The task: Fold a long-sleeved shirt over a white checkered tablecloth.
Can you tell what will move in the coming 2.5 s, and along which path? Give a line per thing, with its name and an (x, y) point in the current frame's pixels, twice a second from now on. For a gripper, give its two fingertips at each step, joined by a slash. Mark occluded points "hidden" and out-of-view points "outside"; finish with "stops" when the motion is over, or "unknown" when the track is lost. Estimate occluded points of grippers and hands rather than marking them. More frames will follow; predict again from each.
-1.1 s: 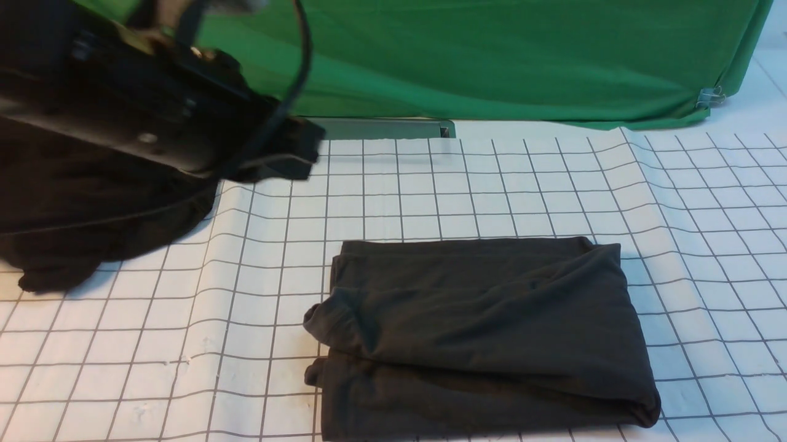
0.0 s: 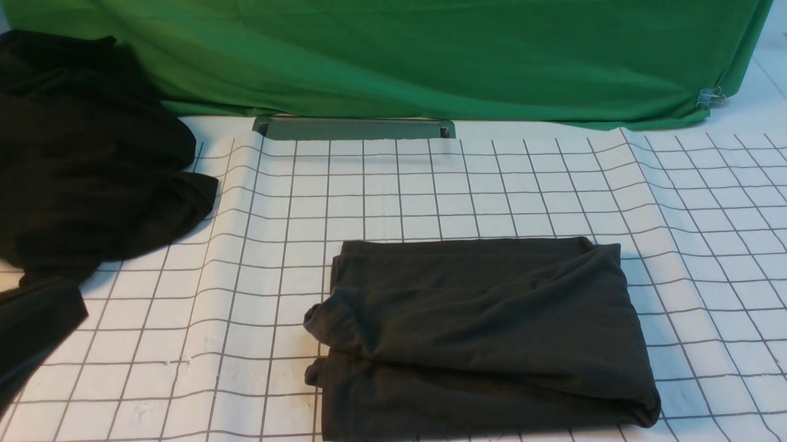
robot's left gripper: (68, 297)/(69, 297) (54, 307)/(54, 307) (10, 356)/(10, 356) (7, 400)/(8, 400) stops

